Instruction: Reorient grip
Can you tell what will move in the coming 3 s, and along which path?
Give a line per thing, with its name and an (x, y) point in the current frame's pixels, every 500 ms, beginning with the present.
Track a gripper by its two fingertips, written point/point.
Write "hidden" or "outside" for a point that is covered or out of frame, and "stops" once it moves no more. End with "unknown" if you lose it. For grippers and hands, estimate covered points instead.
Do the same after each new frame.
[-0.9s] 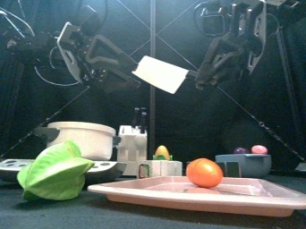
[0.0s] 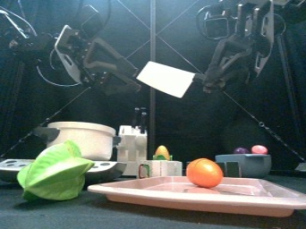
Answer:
white toy cleaver with dark handle: (172, 79) (173, 87) (172, 95) (178, 95) (182, 108) (180, 111) (181, 112)
left gripper: (137, 72)/(140, 88) (138, 72)/(139, 88) (135, 69)/(137, 85) (134, 72)/(137, 89) (137, 87)/(140, 100) (147, 98)/(143, 102) (148, 99)/(144, 102)
right gripper: (205, 85)/(207, 91) (211, 92)/(213, 99) (213, 100)/(214, 105) (227, 96)/(224, 100) (230, 105)/(227, 108) (228, 109)/(224, 112) (229, 110)/(225, 113)

